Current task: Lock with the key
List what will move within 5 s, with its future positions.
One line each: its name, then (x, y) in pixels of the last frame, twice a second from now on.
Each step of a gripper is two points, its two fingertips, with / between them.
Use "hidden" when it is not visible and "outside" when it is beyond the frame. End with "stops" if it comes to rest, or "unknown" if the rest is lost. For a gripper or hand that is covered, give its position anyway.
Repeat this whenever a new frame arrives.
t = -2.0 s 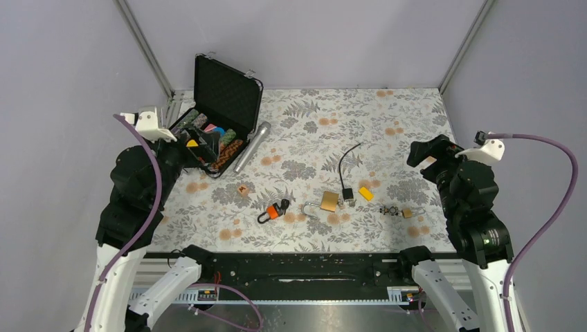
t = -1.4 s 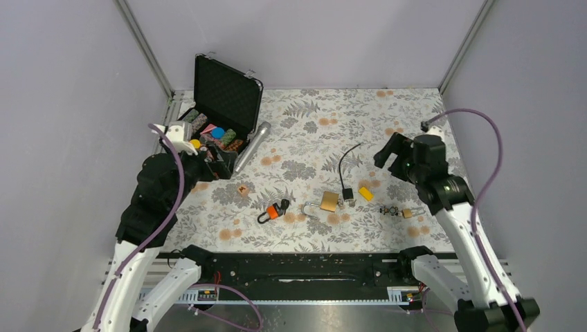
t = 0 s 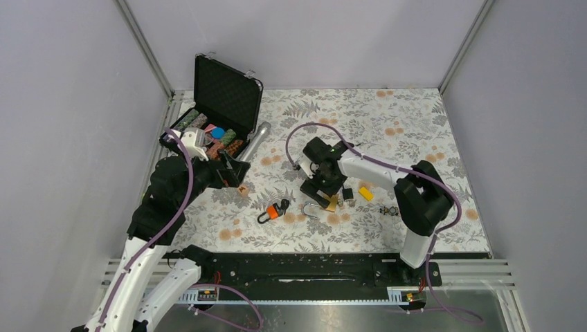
large brass padlock: (323, 204) (323, 204) (322, 205) (316, 199) (304, 170) (301, 157) (301, 149) (300, 152) (299, 159) (300, 160) (307, 172)
small silver key: (340, 204) (340, 204) (340, 204) (332, 205) (308, 190) (295, 183) hidden (290, 192) (291, 194) hidden hidden
robot's left gripper: (225, 162)/(250, 163) (224, 162)/(249, 164) (224, 163)/(250, 165) (229, 164)/(253, 167) (243, 162)/(265, 166) (286, 165)/(305, 174) (294, 156)/(311, 162) (300, 154)/(304, 156) (297, 156)/(301, 158) (299, 156)/(302, 158) (308, 167)/(310, 170)
robot's right gripper: (325, 207)/(337, 189) (323, 209)/(332, 190) (322, 208)/(330, 193) (314, 203)/(326, 191) (300, 167)/(315, 170) (300, 152)/(303, 168) (304, 144)/(304, 161) (302, 145)/(301, 163) (308, 146)/(311, 164) (324, 165)/(337, 153) (324, 173)/(328, 157)

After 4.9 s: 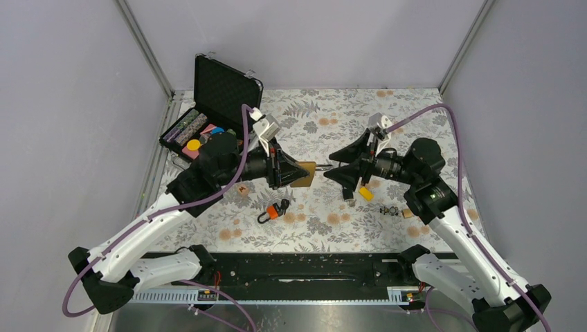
robot's right gripper: (324, 172)/(329, 155) (324, 167)/(324, 167) (329, 176)/(329, 175) (329, 176)/(330, 176) (329, 171)/(329, 171) (327, 176)/(330, 161) (327, 173)/(328, 169) (327, 171)/(327, 171) (321, 168)/(321, 168) (316, 160)/(316, 160) (317, 158)/(317, 158)

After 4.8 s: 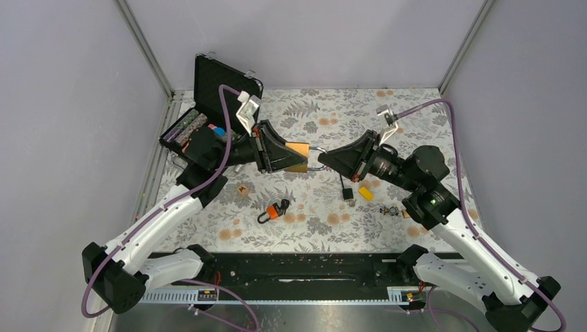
large brass padlock: (303, 157) (311, 180) (317, 205) (323, 213) (322, 197) (315, 162) (313, 143) (296, 127) (281, 122) (283, 144) (283, 155)
small silver key: hidden (293, 193) (299, 213) hidden hidden (308, 173) hidden hidden (305, 173) hidden hidden
robot's left gripper: (312, 158)/(311, 160) (300, 161)/(307, 174) (308, 178)/(309, 200) (323, 206)/(320, 224) (324, 211)/(323, 214) (316, 160)/(318, 164) (320, 141)/(322, 144) (318, 137)/(320, 140) (282, 111)/(285, 113) (283, 148)/(286, 148) (285, 152)/(288, 151)
robot's right gripper: (316, 156)/(316, 156) (323, 178)/(323, 178) (330, 198)/(330, 198) (330, 207)/(330, 207) (328, 208)/(331, 197) (320, 178)/(333, 163) (307, 163)/(310, 155) (306, 166)/(307, 162) (302, 177)/(304, 174) (302, 148)/(306, 148) (296, 154)/(300, 154)

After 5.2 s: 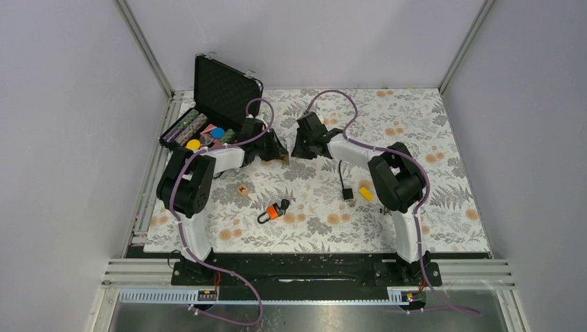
black cable lock: (347, 178) (347, 178) (347, 178) (343, 178) (333, 179) (330, 179) (328, 177) (326, 177) (324, 176) (319, 173) (320, 168)
robot's left gripper: (284, 155)/(288, 153) (274, 158)/(284, 153) (260, 155)/(280, 148) (264, 162)/(284, 156) (289, 175)/(308, 173) (313, 188)/(328, 189) (307, 188)/(321, 189) (313, 192)/(323, 193) (320, 193)/(322, 193) (307, 183)/(310, 184) (307, 179)/(309, 182)
robot's right gripper: (294, 155)/(298, 156) (303, 154)/(317, 158) (335, 178)/(357, 179) (343, 192)/(354, 190) (329, 191)/(338, 193) (321, 189)/(326, 195) (319, 183)/(323, 189) (318, 182)/(322, 189) (314, 181)/(323, 192) (329, 164)/(347, 166) (328, 172)/(342, 156)

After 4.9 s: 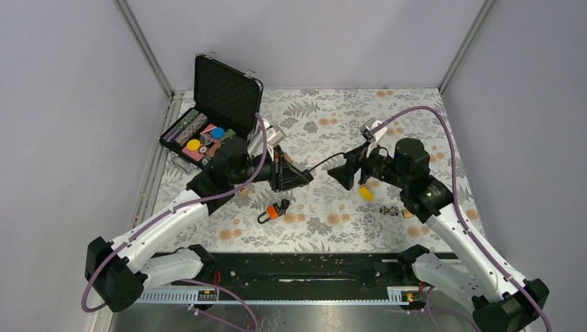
black cable lock: (320, 167) (318, 174) (319, 165) (318, 150) (317, 137) (317, 136) (321, 139) (327, 139) (333, 137) stops
robot's left gripper: (307, 178)/(309, 181) (305, 188)/(306, 191) (304, 179)/(305, 182) (305, 164)/(307, 167) (298, 152)/(301, 155) (299, 154)/(302, 157) (295, 151)/(308, 164) (291, 153)/(311, 156) (302, 150)/(322, 154) (303, 149)/(322, 148) (303, 149)/(318, 145)
robot's right gripper: (328, 171)/(343, 155) (328, 177)/(333, 165) (327, 159)/(340, 151) (323, 140)/(328, 150) (315, 136)/(317, 145) (304, 127)/(307, 132) (303, 134)/(303, 134) (316, 131)/(316, 131) (321, 129)/(321, 129) stops

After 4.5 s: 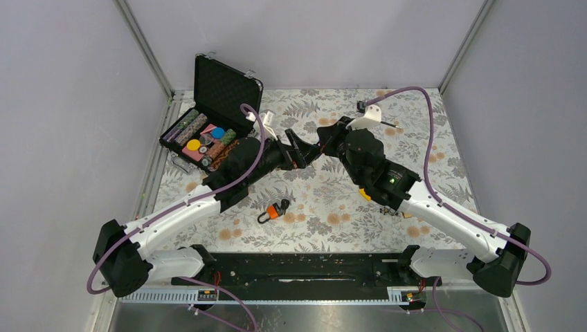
black cable lock: (338, 136) (337, 135) (337, 134) (336, 134) (335, 135) (334, 136) (332, 137) (331, 138) (329, 139) (325, 141) (324, 142)
robot's left gripper: (303, 150)/(322, 149) (303, 149)/(318, 145) (309, 152)/(316, 149) (310, 153)/(315, 150) (307, 155)/(311, 151) (307, 157)/(312, 152) (309, 157)/(313, 152) (311, 158)/(313, 155) (302, 155)/(314, 161) (300, 163)/(308, 175) (305, 167)/(307, 173)
robot's right gripper: (320, 128)/(321, 128) (320, 127)/(320, 127) (317, 129)/(317, 129) (317, 128)/(317, 128) (315, 130)/(315, 130) (313, 131)/(313, 131) (310, 133)/(310, 133) (311, 132)/(311, 132) (308, 136)/(309, 136) (304, 142)/(304, 142) (302, 142)/(302, 142)

